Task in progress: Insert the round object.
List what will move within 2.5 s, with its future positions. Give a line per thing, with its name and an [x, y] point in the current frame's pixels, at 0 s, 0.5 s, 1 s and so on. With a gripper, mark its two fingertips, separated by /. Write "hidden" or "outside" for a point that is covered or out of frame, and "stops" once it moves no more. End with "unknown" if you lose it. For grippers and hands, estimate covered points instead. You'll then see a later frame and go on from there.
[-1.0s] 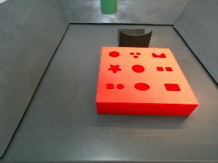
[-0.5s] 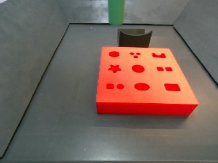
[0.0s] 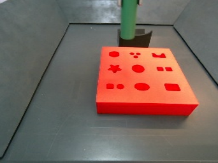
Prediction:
green cylinder: [129, 14] [139, 27] [147, 44] [147, 47] [143, 51] [137, 56]
red block with shaped holes: [143, 82] [143, 82] [143, 82] [143, 82] [141, 82] [138, 82]
gripper: [138, 4]/[120, 6] [147, 21]/[131, 23] [155, 39]/[140, 40] [156, 41]/[141, 42] [152, 47]/[137, 47] [144, 52]/[130, 52]

